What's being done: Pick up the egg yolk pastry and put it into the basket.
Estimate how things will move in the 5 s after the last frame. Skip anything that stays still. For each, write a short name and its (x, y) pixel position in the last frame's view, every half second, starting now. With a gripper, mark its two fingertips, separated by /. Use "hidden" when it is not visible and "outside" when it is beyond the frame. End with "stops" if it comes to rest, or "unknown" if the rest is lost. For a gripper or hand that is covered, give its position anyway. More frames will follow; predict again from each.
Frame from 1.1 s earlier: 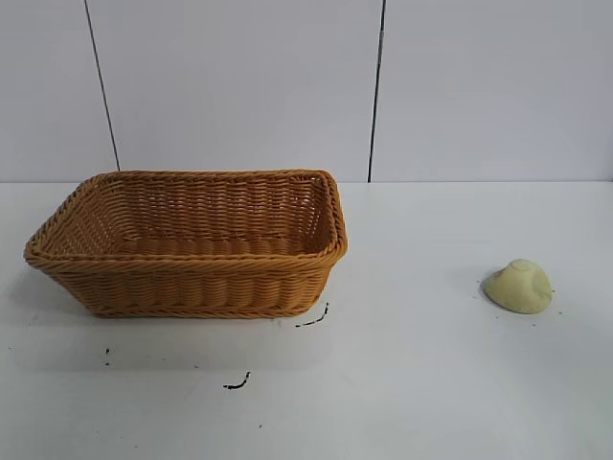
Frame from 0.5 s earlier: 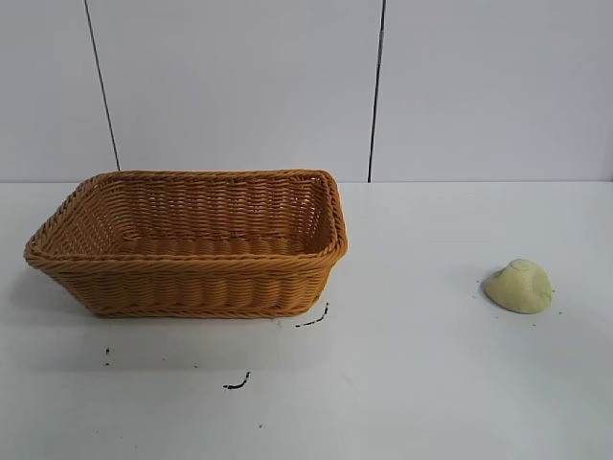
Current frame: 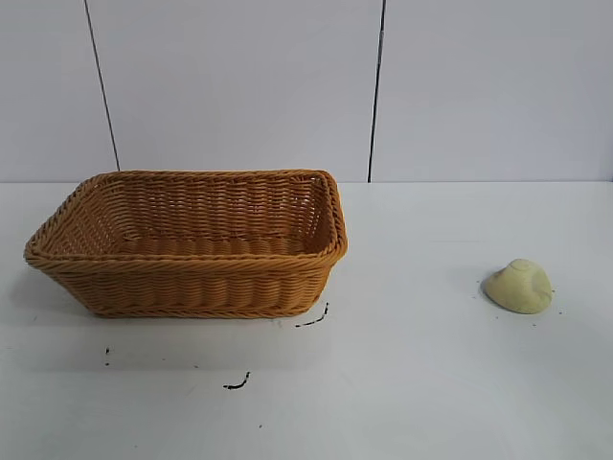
pale yellow egg yolk pastry: (518, 287) (518, 287) (518, 287) (518, 287) (518, 287) (518, 287) (519, 286) (522, 277) (524, 189) (486, 96) (359, 106)
black robot gripper: outside outside outside outside (494, 215)/(578, 213) (488, 253)/(569, 251) (491, 290)/(553, 287) (506, 286)/(546, 277) (513, 199)/(549, 184) (475, 107)/(512, 89) (347, 116)/(382, 97)

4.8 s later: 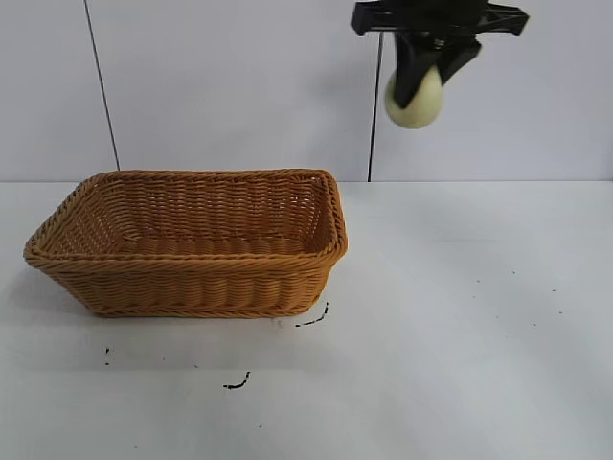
pale yellow egg yolk pastry: (414, 98) (249, 126) (232, 194) (219, 243) stops
black robot gripper: (401, 107)/(438, 88) (239, 137)/(271, 118) (218, 199)/(251, 184) (201, 223)/(241, 211) (195, 151)/(259, 140) (304, 118)/(372, 111) (447, 117)/(516, 115) (493, 106)/(563, 109) outside outside outside

